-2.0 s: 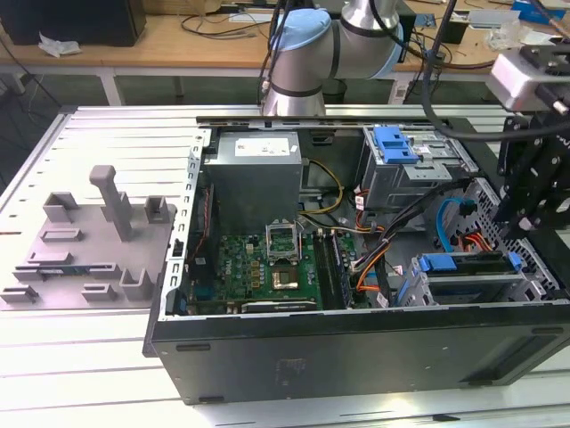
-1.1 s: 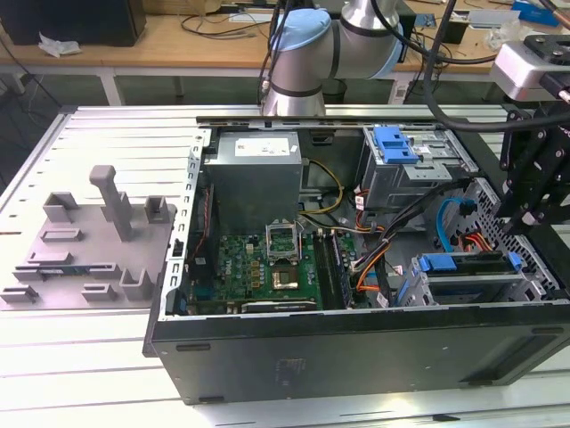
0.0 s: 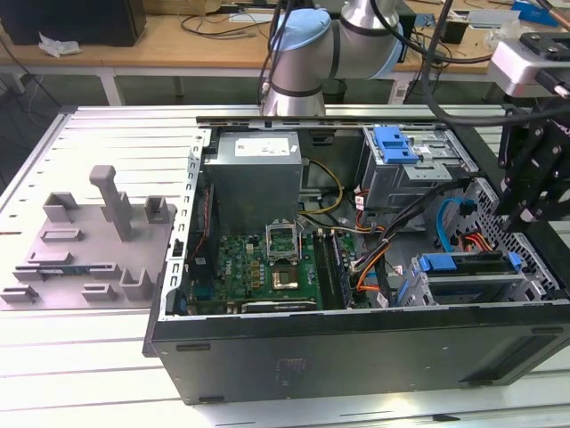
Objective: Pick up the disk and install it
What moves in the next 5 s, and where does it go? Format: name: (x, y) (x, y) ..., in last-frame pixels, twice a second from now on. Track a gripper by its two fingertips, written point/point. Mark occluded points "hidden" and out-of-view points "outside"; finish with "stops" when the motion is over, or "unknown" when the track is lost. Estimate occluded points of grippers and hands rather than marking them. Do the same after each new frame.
gripper: (503, 213)/(513, 228) (497, 204)/(507, 217) (488, 194)/(498, 206) (480, 191)/(490, 203) (468, 191)/(477, 203) (467, 191)/(476, 203) (468, 192)/(477, 205) (468, 193)/(477, 206) stops

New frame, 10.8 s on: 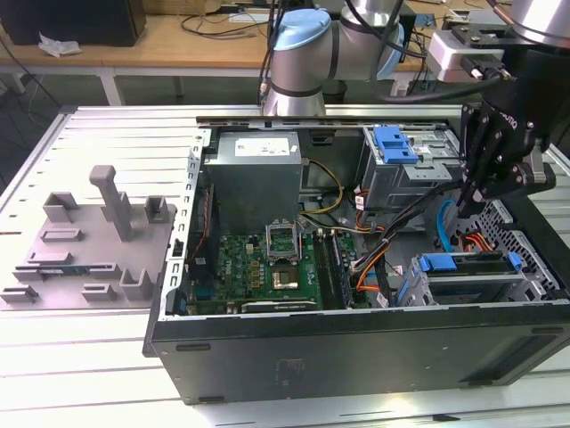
blue SATA cable: (452, 221) (454, 222) (457, 224) (459, 225) (461, 226) (462, 228) stops
gripper: (467, 207)/(469, 211) (471, 208)/(473, 212) (474, 211)/(476, 215) (478, 214)/(480, 219) (480, 218)/(483, 222) (483, 222)/(486, 226) (483, 224)/(486, 229) (484, 226)/(486, 230) (484, 228)/(487, 232) stops

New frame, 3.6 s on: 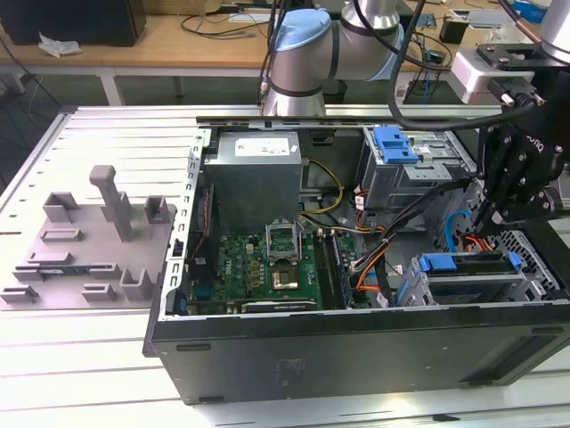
gripper: (484, 226)/(486, 231) (485, 228)/(487, 233) (486, 230)/(488, 235) (486, 231)/(488, 235) (485, 231)/(487, 236) (484, 232)/(487, 237) (484, 234)/(486, 238) stops

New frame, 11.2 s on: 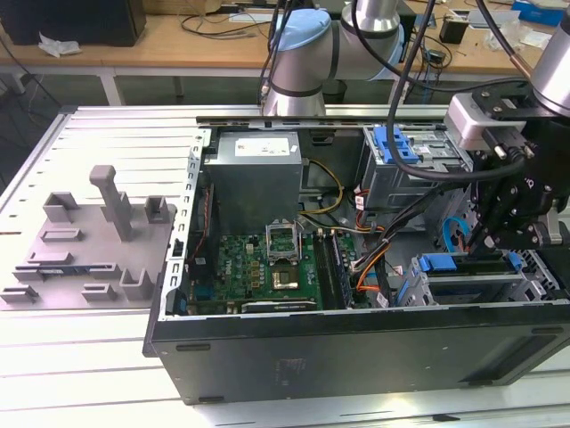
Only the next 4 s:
gripper: (477, 246)/(479, 251) (476, 247)/(479, 252) (476, 248)/(478, 253) (475, 249)/(478, 253) (475, 250)/(477, 254) (474, 250)/(476, 255) (477, 239)/(482, 248) (478, 227)/(483, 237) (472, 220)/(477, 230)

